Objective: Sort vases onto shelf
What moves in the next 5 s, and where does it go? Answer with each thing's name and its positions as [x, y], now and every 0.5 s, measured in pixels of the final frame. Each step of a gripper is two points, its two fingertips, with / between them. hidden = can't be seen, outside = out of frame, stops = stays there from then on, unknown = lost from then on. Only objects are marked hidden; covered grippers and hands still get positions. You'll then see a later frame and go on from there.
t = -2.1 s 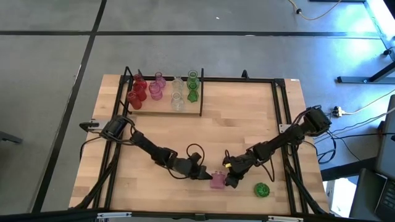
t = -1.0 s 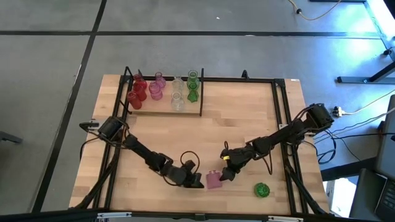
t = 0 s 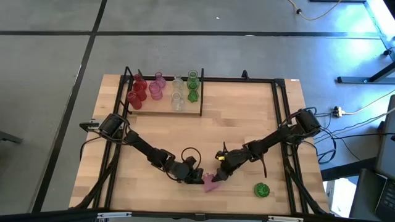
pink glass vase: [210, 183] [208, 183] [204, 183] [198, 182] [197, 183] [197, 183] [197, 180] [198, 178] [198, 176] [200, 170] [201, 165]
robot's left gripper: [202, 180]/[203, 180] [203, 180]/[203, 180] [204, 171]/[204, 171] [204, 168]/[204, 168] [188, 159]/[188, 159] [185, 193]/[185, 193] [193, 205]/[195, 206] [191, 195]/[195, 195] [195, 185]/[199, 185] [200, 176]/[203, 177] [197, 177]/[201, 178]
robot's right gripper: [211, 181]/[213, 178] [205, 179]/[206, 177] [211, 190]/[212, 188] [207, 189]/[208, 186] [206, 188]/[208, 185] [203, 176]/[204, 173] [202, 171]/[202, 170] [202, 170]/[202, 170] [203, 171]/[203, 171] [204, 172]/[204, 172] [201, 164]/[201, 164]

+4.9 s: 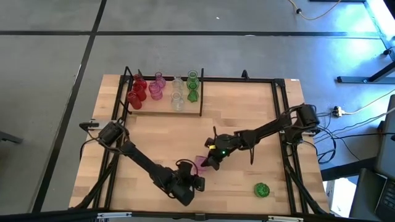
pink glass vase: [201, 165] [200, 164] [197, 159] [197, 159] [196, 159] [195, 159] [194, 159] [193, 159] [193, 159] [191, 159] [181, 159]
robot's left gripper: [199, 177]/[203, 178] [197, 174]/[201, 174] [193, 175]/[197, 175] [195, 169]/[199, 169] [195, 166]/[199, 166] [193, 161]/[197, 161] [194, 157]/[198, 157] [193, 158]/[197, 158] [195, 156]/[196, 156] [193, 159]/[194, 159] [182, 161]/[183, 161]
robot's right gripper: [201, 167]/[201, 167] [202, 157]/[202, 157] [199, 152]/[199, 152] [199, 145]/[199, 145] [194, 151]/[194, 151] [195, 158]/[195, 158] stops

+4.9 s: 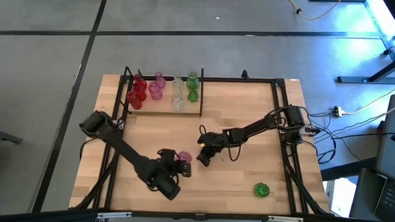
pink glass vase: [184, 158] [171, 162] [159, 157] hidden [158, 104] [160, 105] [160, 103] [159, 103] stops
robot's left gripper: [186, 160]/[187, 161] [170, 163]/[171, 163] [156, 157]/[157, 158] [160, 122]/[161, 123] [159, 104]/[160, 104] [162, 105]/[163, 105] [160, 103]/[161, 103] [163, 104]/[163, 104] [159, 102]/[160, 102] stops
robot's right gripper: [197, 160]/[197, 160] [191, 159]/[191, 159] [192, 156]/[192, 156] [192, 154]/[192, 154] [193, 153]/[193, 153] [195, 152]/[195, 152] [197, 150]/[197, 150] stops

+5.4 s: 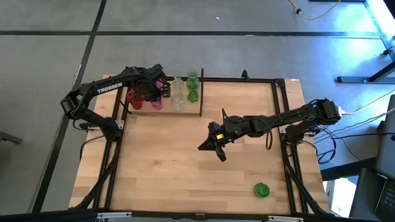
robot's left gripper: [158, 101]/[159, 101] [157, 102]/[161, 101] [157, 102]/[161, 102] [156, 104]/[160, 104] [153, 101]/[157, 101] [155, 102]/[159, 102] [155, 97]/[159, 97] [160, 109]/[164, 109] [169, 130]/[169, 130] [169, 118]/[169, 118] [169, 116]/[169, 116]

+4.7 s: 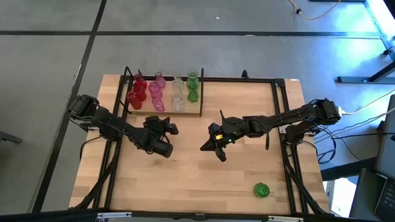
robot's left gripper: [169, 117]/[169, 117] [168, 113]/[168, 113] [166, 109]/[166, 109] [164, 108]/[164, 108] [163, 106]/[163, 106] [172, 121]/[172, 121] [178, 151]/[178, 151] stops
robot's right gripper: [201, 150]/[201, 150] [201, 150]/[201, 150] [201, 151]/[201, 151] [202, 152]/[202, 152] [202, 153]/[202, 153] [205, 153]/[205, 153] [245, 150]/[245, 150] [271, 184]/[269, 180] [269, 197]/[266, 185] [266, 196]/[264, 187] [264, 193]/[263, 188]

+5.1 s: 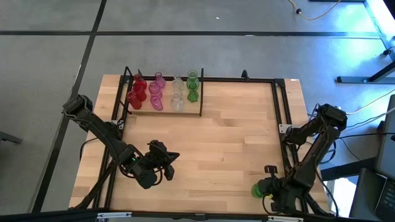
round green glass vase: [259, 191] [250, 193] [244, 195] [244, 195] [244, 195] [243, 195] [244, 194] [244, 194] [232, 175] [218, 157] [203, 137]
robot's right gripper: [264, 193]/[263, 189] [258, 185]/[257, 184] [251, 195]/[248, 186] [244, 199]/[240, 190] [245, 200]/[241, 190] [245, 198]/[242, 190] [244, 198]/[243, 194] [245, 195]/[243, 192] [234, 178]/[233, 175] [219, 158]/[218, 155] [203, 137]/[203, 134]

